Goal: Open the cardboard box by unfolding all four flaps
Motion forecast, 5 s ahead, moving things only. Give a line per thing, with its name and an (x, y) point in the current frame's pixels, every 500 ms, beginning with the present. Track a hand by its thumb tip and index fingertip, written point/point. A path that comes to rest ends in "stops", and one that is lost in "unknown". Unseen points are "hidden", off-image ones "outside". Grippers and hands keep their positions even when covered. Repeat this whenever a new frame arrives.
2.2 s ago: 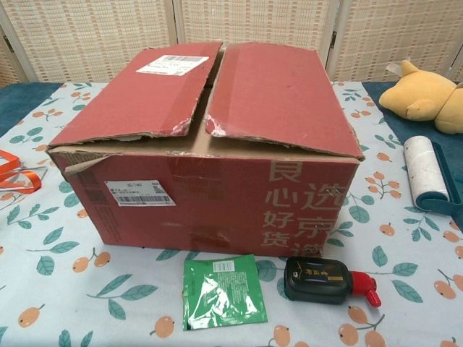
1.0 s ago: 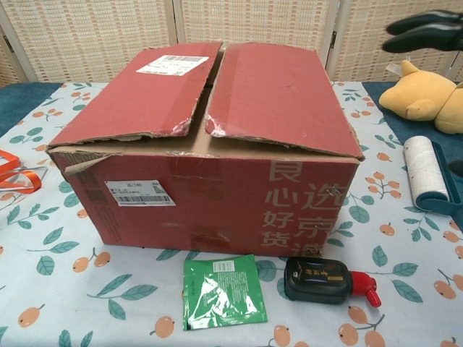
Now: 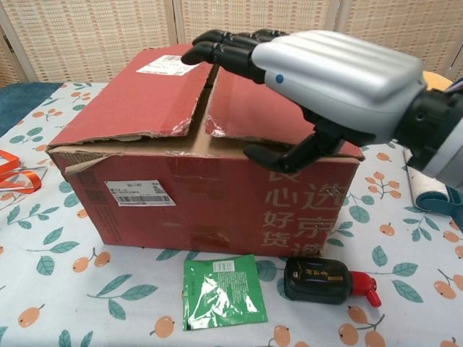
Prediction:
left robot hand: outside outside outside outside outside outside outside (33, 179)/(88, 103) (88, 138)/(130, 52) (137, 135)/(173, 42) (148, 140)/(183, 48)
right robot hand: (245, 150)/(182, 60) (221, 141)/(166, 67) (219, 136)/(163, 60) (232, 89)/(181, 6) (372, 22)/(344, 0) outside outside outside outside outside outside

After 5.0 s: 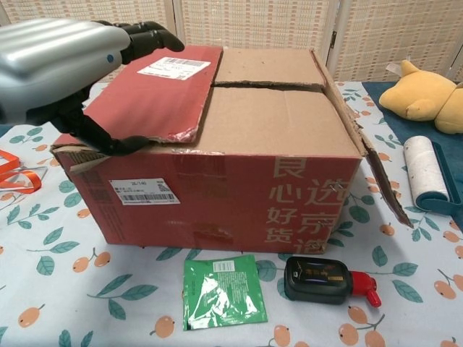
left robot hand: (148, 140)/(183, 48) (163, 142)/(199, 59) (176, 130)/(216, 36) (125, 86)/(162, 17) (58, 35)/(90, 0) outside outside outside outside outside outside
right robot hand: outside outside outside outside outside outside outside (395, 96)/(341, 32) (287, 93)/(250, 45) (267, 89)/(236, 51) (265, 83)/(235, 48)

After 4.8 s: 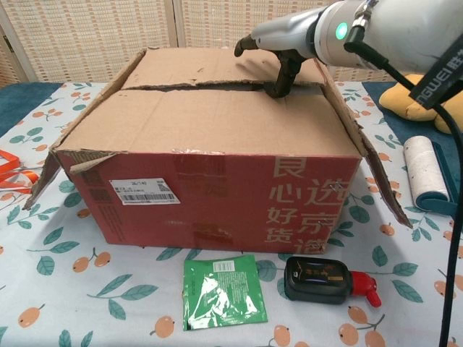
right robot hand: (264, 86)/(237, 55) (265, 77)/(234, 37) (269, 25)/(237, 0) outside (273, 0)/(242, 0) (264, 20)/(238, 2) (280, 34)/(261, 9) (273, 43)/(259, 17) (268, 59)/(254, 35) (276, 37)/(260, 14) outside

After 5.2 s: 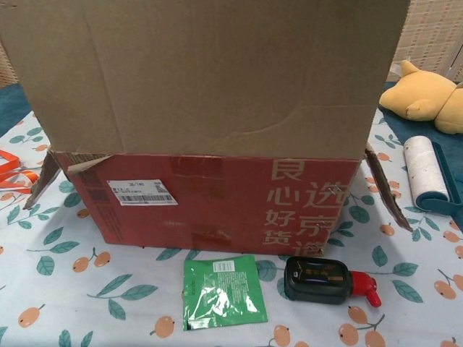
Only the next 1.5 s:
red cardboard box: (210, 145) (210, 154) (210, 170) (210, 170)
right robot hand: outside (410, 98)/(359, 27) (428, 42)/(410, 13) outside

